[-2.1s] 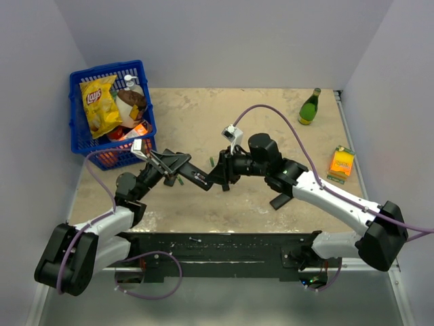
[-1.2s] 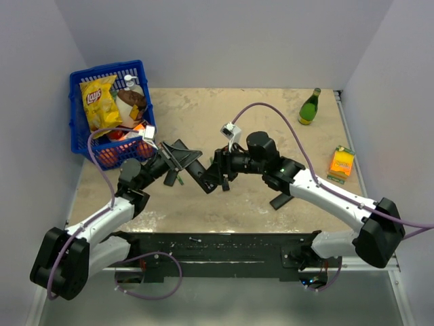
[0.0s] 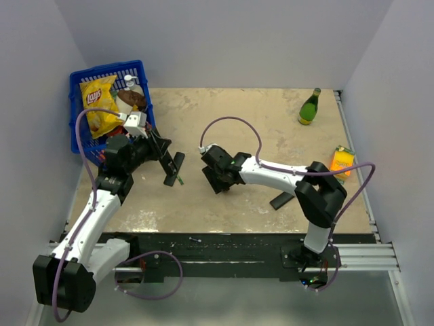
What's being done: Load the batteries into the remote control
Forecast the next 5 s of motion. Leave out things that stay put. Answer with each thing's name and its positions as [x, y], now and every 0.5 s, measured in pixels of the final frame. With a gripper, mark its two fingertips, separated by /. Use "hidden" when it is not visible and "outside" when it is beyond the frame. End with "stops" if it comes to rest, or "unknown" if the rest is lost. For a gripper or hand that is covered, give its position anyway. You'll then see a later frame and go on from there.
black remote control: [162, 151] [162, 151] [163, 152] [163, 152] [163, 152] [166, 155] stops
robot's left gripper: [166, 139]/[169, 140] [166, 141]/[169, 141] [167, 142]/[170, 142] [168, 142]/[171, 142] [168, 141]/[171, 142] [171, 144]/[174, 145] stops
robot's right gripper: [218, 188]/[228, 181] [220, 189]/[227, 183] [223, 184]/[225, 183] [224, 182]/[224, 182] [233, 181]/[240, 179] [231, 181]/[237, 179] [231, 185]/[237, 183] [229, 190]/[235, 188] [229, 190]/[234, 188] [222, 193]/[231, 188] [214, 191]/[229, 184]

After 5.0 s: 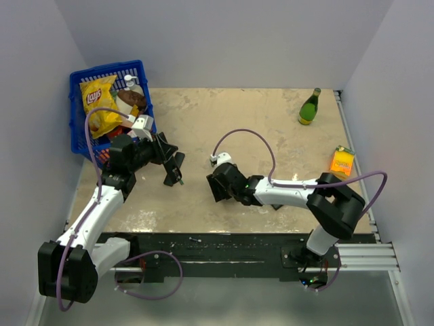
robot's right gripper: [215, 192]/[229, 185] [219, 189]/[233, 184] [222, 191]/[236, 186] [223, 190]/[235, 186] [224, 192]/[233, 190] [225, 191]/[230, 190] [225, 192]/[230, 191] [225, 190]/[229, 189] stops

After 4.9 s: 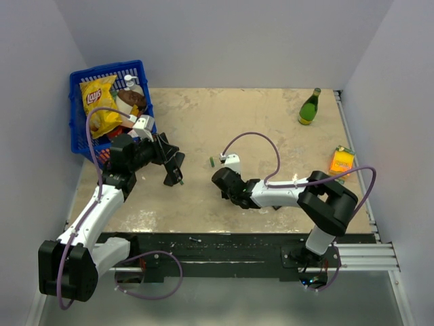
robot's left gripper: [175, 147]/[178, 147] [175, 147]/[178, 147] [175, 147]/[178, 147] [175, 147]/[178, 147] [178, 147]/[180, 148] [185, 150]/[187, 151] [183, 149]/[185, 150] [182, 149]/[185, 150] [183, 150]/[185, 151] [182, 150]/[184, 151] [174, 147]/[176, 148]
robot's right gripper: [225, 187]/[228, 187] [226, 188]/[230, 187] [226, 189]/[231, 188] [226, 191]/[230, 189] [228, 189]/[229, 189] [220, 176]/[221, 176] [214, 206]/[215, 206] [214, 204]/[215, 204] [225, 190]/[232, 191] [219, 190]/[229, 185] [202, 199]/[208, 195]

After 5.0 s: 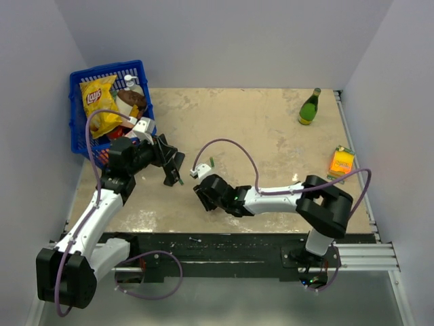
black remote control: [168, 158] [168, 158] [179, 167] [189, 179] [198, 195] [202, 206] stops
small black battery cover: hidden hidden hidden hidden hidden hidden hidden [224, 162] [219, 171] [213, 179] [213, 183]
robot's left gripper: [174, 147]/[176, 148] [173, 147]/[176, 148] [177, 150]/[180, 150] [200, 179]/[202, 179] [208, 187]/[210, 187] [196, 188]/[209, 188] [175, 184]/[193, 184] [192, 156]/[208, 171] [212, 160]/[212, 188] [219, 167]/[215, 193] [220, 182]/[219, 186]
robot's right gripper: [202, 200]/[207, 195] [207, 199]/[209, 197] [205, 196]/[205, 196] [218, 181]/[218, 181] [222, 183]/[222, 183] [222, 184]/[222, 184] [222, 184]/[222, 184] [221, 164]/[221, 164] [216, 178]/[216, 178] [213, 184]/[213, 184] [210, 183]/[210, 183]

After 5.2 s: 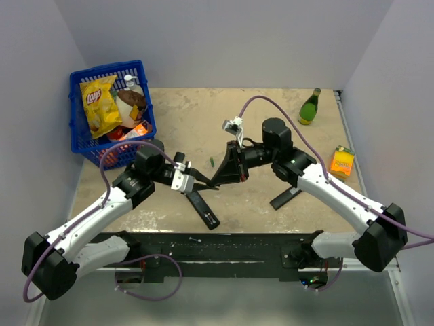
small black battery cover: [213, 184] [216, 167] hidden hidden hidden hidden hidden hidden hidden hidden hidden
robot's left gripper: [220, 186]/[219, 187] [217, 170]/[217, 171] [215, 163]/[216, 164] [217, 165]/[217, 165] [215, 164]/[216, 165] [215, 164]/[215, 164] [218, 172]/[218, 173] [219, 176]/[219, 176] [218, 176]/[219, 178] [206, 166]/[220, 181] [172, 147]/[195, 155]
robot's right gripper: [211, 183]/[211, 182] [216, 164]/[223, 156] [212, 161]/[220, 156] [206, 158]/[212, 155] [205, 159]/[209, 156] [205, 161]/[215, 156] [208, 168]/[215, 164] [208, 169]/[212, 167] [211, 169]/[211, 169] [234, 162]/[234, 162] [237, 185]/[238, 185]

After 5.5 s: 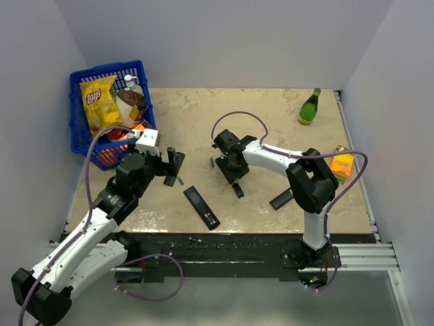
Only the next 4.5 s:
black remote control: [201, 207] [201, 207] [201, 207] [200, 203] [197, 191] [193, 179] [192, 177] [188, 172] [180, 160] [176, 161]
robot's left gripper: [153, 149]/[177, 154] [141, 146]/[166, 148] [137, 146]/[162, 147] [142, 148]/[166, 149] [168, 170]/[183, 169] [189, 171]/[196, 172] [193, 170]/[196, 170] [195, 168]/[196, 168] [182, 147]/[185, 147] [180, 150]/[183, 151]
robot's right gripper: [231, 182]/[238, 177] [199, 201]/[215, 185] [201, 220]/[214, 207] [205, 219]/[213, 211] [202, 203]/[211, 195] [197, 195]/[206, 187] [195, 193]/[204, 186] [194, 197]/[205, 188] [227, 175]/[243, 168] [232, 183]/[243, 178]

